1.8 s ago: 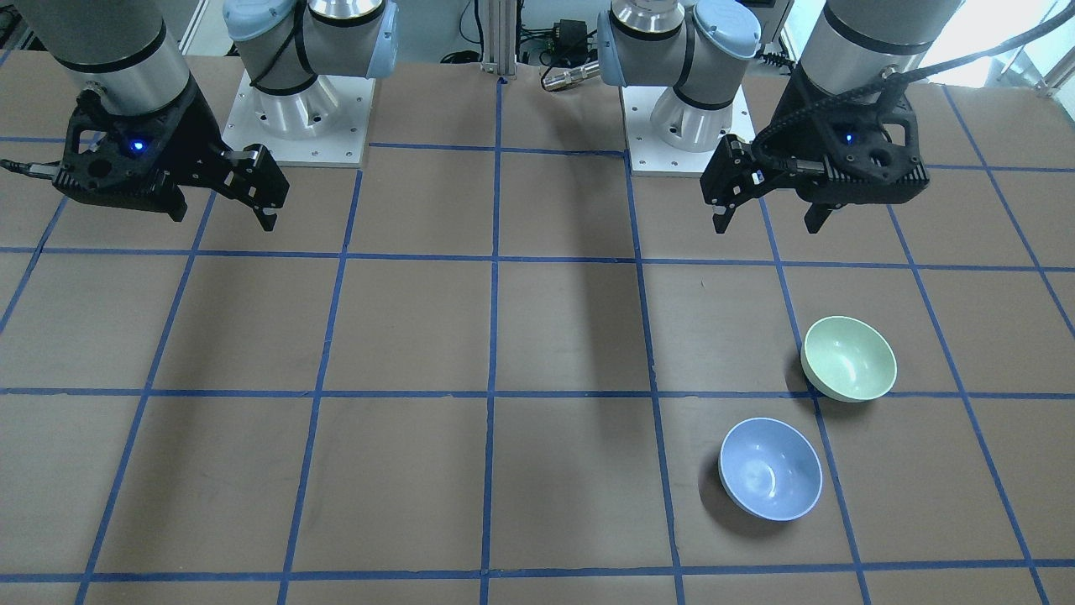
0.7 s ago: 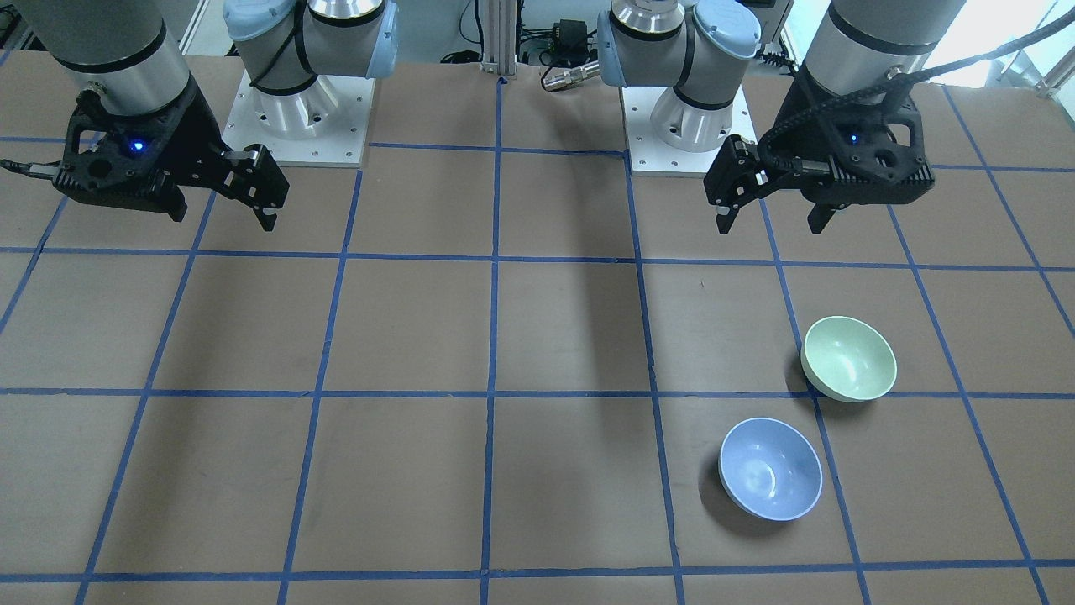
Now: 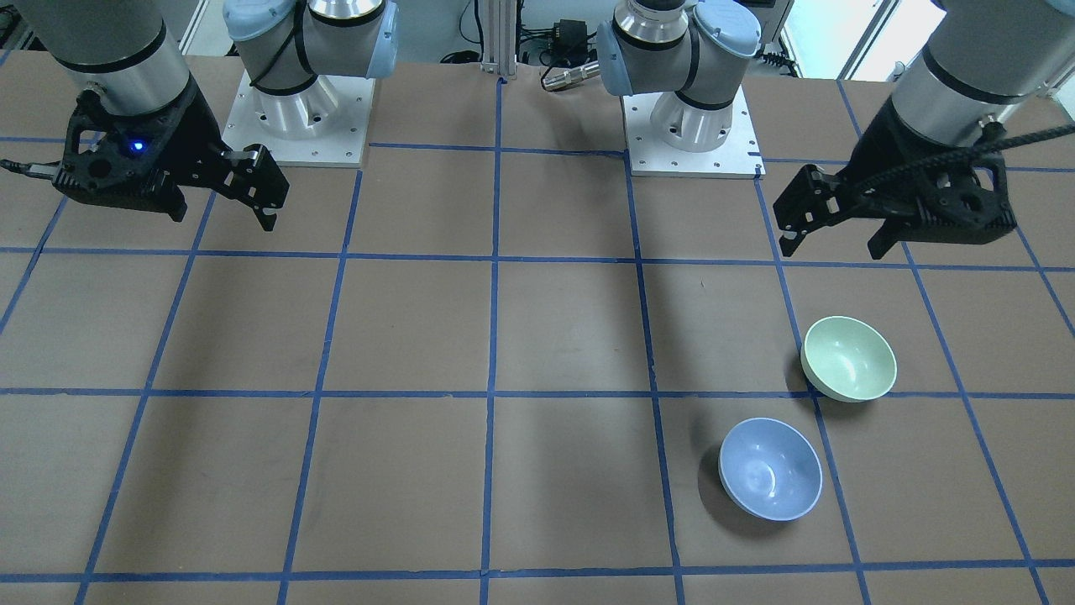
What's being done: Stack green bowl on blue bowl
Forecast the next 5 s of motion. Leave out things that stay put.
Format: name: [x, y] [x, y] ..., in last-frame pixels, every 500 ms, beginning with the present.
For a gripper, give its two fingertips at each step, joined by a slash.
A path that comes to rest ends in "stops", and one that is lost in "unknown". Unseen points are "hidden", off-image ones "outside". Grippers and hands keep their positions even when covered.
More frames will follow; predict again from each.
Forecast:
robot's left gripper: [866, 255]/[786, 252] [909, 297]/[837, 292] [935, 330]/[870, 325] [938, 342]/[881, 339] [920, 356]/[868, 354] [904, 359]/[854, 356] [895, 363]/[846, 360] [888, 367]/[841, 363] [881, 369]/[842, 365] [866, 369]/[852, 368] [870, 368]/[861, 367]

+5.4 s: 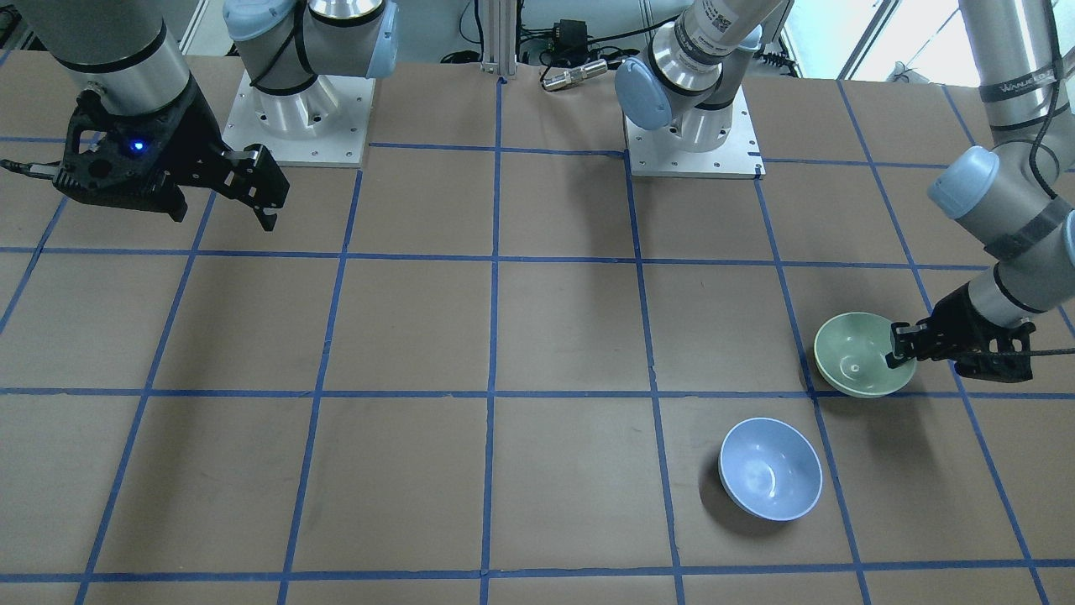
green bowl: [863, 355] [889, 354] [909, 356] [874, 390] [839, 423] [813, 449] [798, 460] [787, 463] [776, 465] stops
robot's left gripper: [892, 364]/[886, 364] [916, 362]/[912, 361] [935, 369]/[930, 368] [895, 392]/[891, 392] [853, 427]/[849, 427] [832, 453]/[828, 453] [822, 465]/[818, 465] [817, 467]/[813, 467] [826, 464]/[803, 466] [839, 461]/[807, 464] [851, 437]/[806, 438]

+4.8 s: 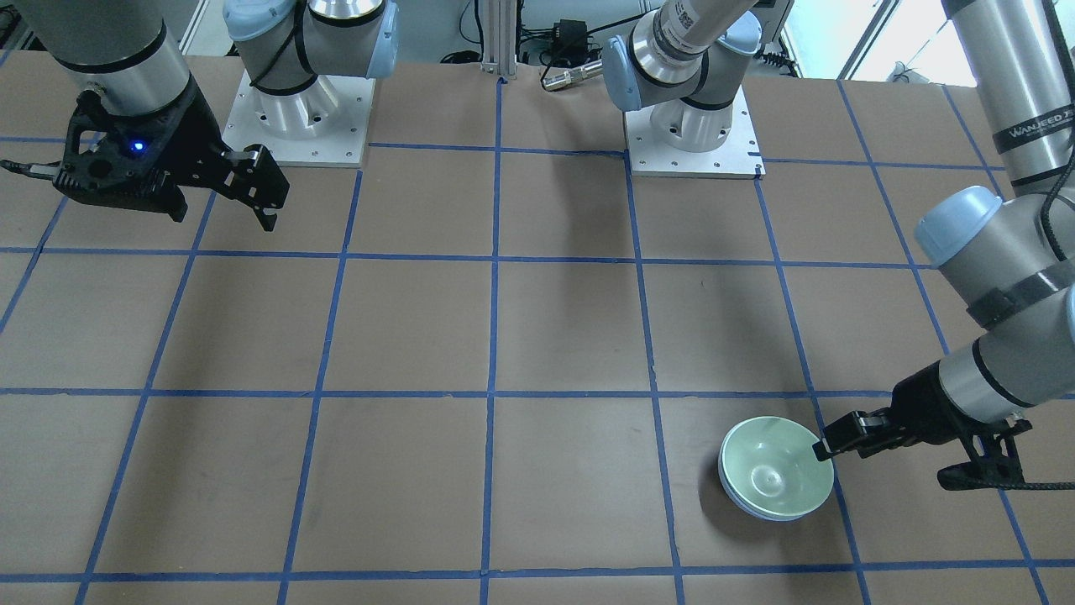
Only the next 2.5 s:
robot's left gripper: [852, 452]/[815, 454] [850, 411]/[792, 411] [835, 319]/[763, 319] [821, 253]/[741, 251] [804, 225]/[719, 222] [794, 228]/[710, 225]

